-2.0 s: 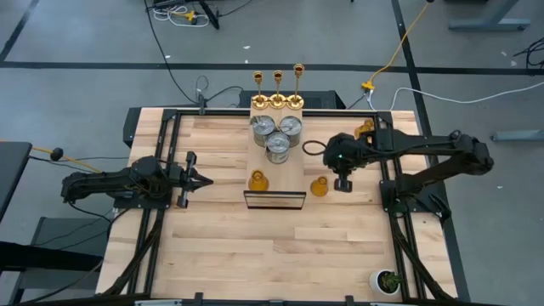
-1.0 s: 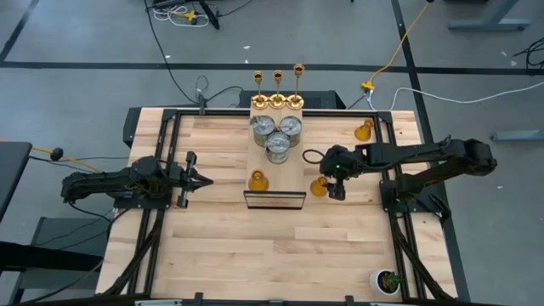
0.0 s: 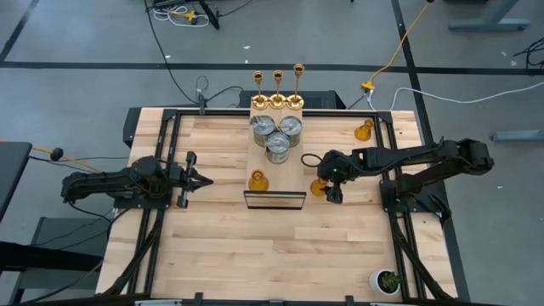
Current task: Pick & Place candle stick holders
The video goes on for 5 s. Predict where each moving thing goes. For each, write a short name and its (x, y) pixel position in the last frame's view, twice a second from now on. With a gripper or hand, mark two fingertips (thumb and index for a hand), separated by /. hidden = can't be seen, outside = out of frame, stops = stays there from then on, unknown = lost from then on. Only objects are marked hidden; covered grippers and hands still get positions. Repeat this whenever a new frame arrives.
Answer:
amber glass candle holder: (320, 186) (319, 187) (319, 187) (321, 185) (322, 181) (324, 173) (315, 167) (300, 172) (288, 179) (280, 182) (277, 182)
robot's right gripper: (320, 190)/(321, 174) (319, 189)/(321, 177) (320, 188)/(321, 178) (322, 186)/(322, 177) (322, 181)/(323, 171) (326, 171)/(327, 161) (317, 165)/(319, 154) (301, 171)/(301, 160) (289, 178)/(288, 167) (283, 183)/(282, 172) (278, 184)/(277, 173)

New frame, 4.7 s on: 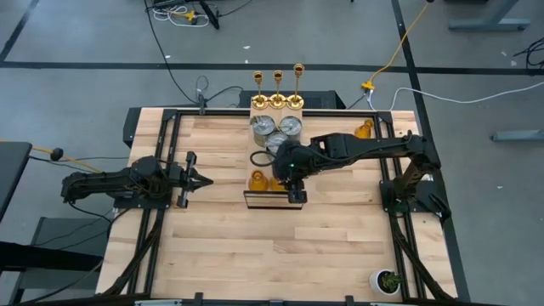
robot's right gripper: (279, 184)/(279, 172) (278, 184)/(277, 173) (279, 184)/(278, 174) (277, 186)/(277, 174) (276, 188)/(275, 172) (281, 185)/(280, 163) (295, 165)/(297, 145) (321, 140)/(331, 124) (342, 121)/(356, 109) (360, 114)/(378, 109) (366, 127)/(384, 126)

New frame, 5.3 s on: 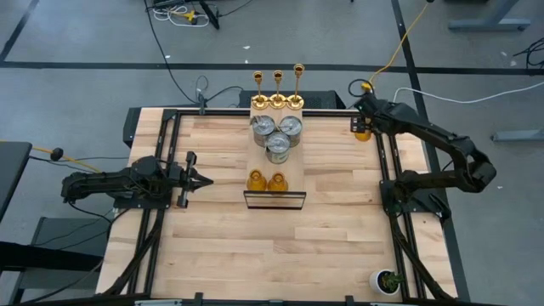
robot's right gripper: (363, 126)/(381, 127) (363, 125)/(380, 128) (359, 125)/(375, 129) (360, 126)/(376, 129) (362, 127)/(373, 128) (365, 128)/(370, 128) (366, 129)/(367, 129) (361, 129)/(368, 130) (358, 128)/(374, 130) (359, 124)/(377, 128) (361, 120)/(378, 125)

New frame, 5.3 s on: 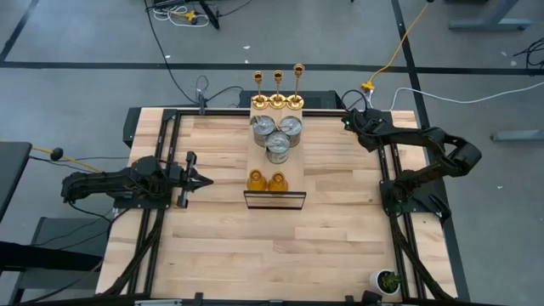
amber glass candle holder: hidden hidden hidden hidden (362, 128) (358, 128) (349, 125) (341, 125) stops
robot's right gripper: (362, 120)/(379, 125) (364, 121)/(375, 125) (365, 122)/(373, 124) (364, 122)/(371, 125) (362, 120)/(370, 122) (361, 118)/(368, 118) (360, 120)/(363, 120) (355, 121)/(361, 120) (350, 125)/(362, 121) (347, 124)/(361, 119) (343, 125)/(357, 120)

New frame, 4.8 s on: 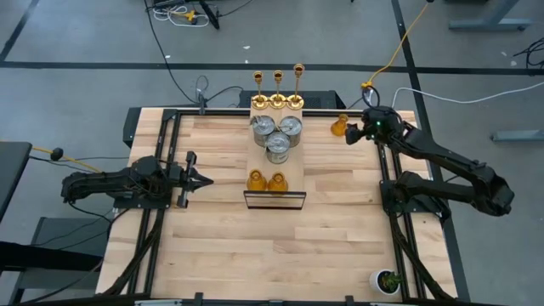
human hand: outside outside outside outside outside (381, 304)/(404, 291) (372, 303)/(401, 287) stops
robot's right gripper: (347, 124)/(361, 119) (336, 126)/(354, 121) (331, 118)/(349, 112) (332, 118)/(351, 113) (334, 119)/(353, 115) (333, 123)/(351, 118) (333, 120)/(352, 116) (332, 120)/(351, 117) stops

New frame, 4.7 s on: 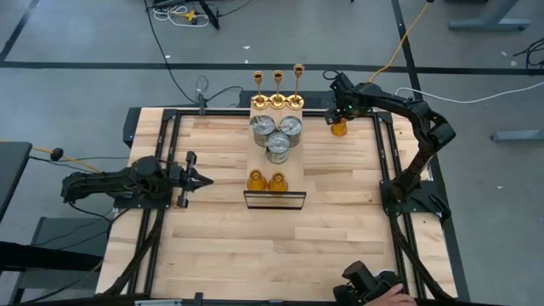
amber glass candle holder: (339, 126) (339, 126) (339, 126) (340, 126) (343, 127) (345, 132) (341, 136) (337, 141) (332, 153) (320, 162) (307, 172)
human hand: (368, 303)/(401, 285) (368, 303)/(401, 285) (368, 303)/(401, 286) (372, 304)/(405, 289) (394, 304)/(414, 299) outside outside outside outside outside outside
robot's right gripper: (336, 120)/(348, 117) (336, 121)/(347, 118) (338, 121)/(346, 119) (338, 121)/(347, 119) (341, 122)/(349, 119) (346, 127)/(353, 122) (343, 135)/(348, 129) (338, 136)/(341, 127) (334, 151)/(334, 141) (320, 161)/(319, 151) (307, 169)/(305, 158)

